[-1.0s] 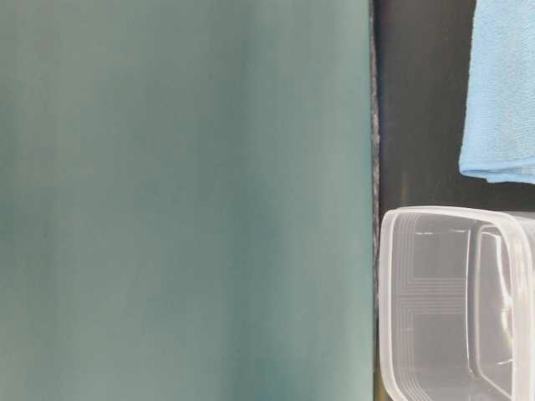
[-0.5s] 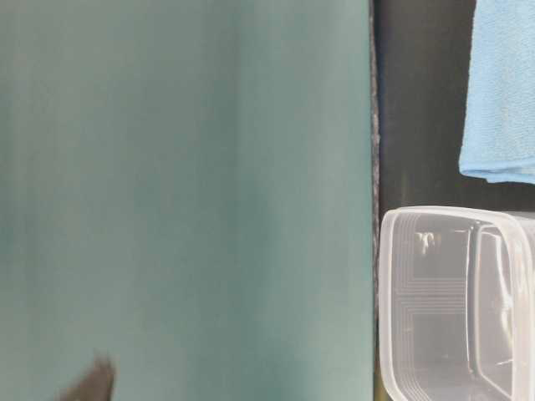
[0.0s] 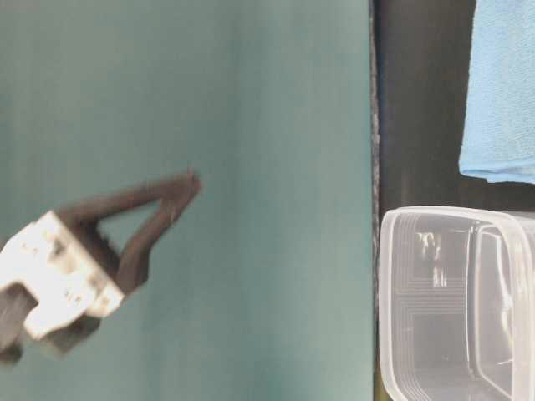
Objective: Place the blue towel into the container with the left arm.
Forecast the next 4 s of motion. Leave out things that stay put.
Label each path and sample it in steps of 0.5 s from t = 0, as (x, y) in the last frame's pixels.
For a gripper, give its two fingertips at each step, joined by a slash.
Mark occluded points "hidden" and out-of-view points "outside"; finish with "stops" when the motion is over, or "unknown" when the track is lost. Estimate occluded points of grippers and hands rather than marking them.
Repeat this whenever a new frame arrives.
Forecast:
blue towel: (502, 94) (502, 94) (503, 94) (510, 90) (370, 102) (358, 194) (345, 287) (384, 298) (465, 307)
robot gripper: (197, 180)/(193, 175) (390, 78)/(387, 70) (533, 44)/(533, 47) (533, 48)/(533, 50) (332, 68)/(328, 63) (322, 187)/(318, 182) (312, 307)/(308, 301) (320, 322)/(318, 312) (230, 349)/(231, 327)

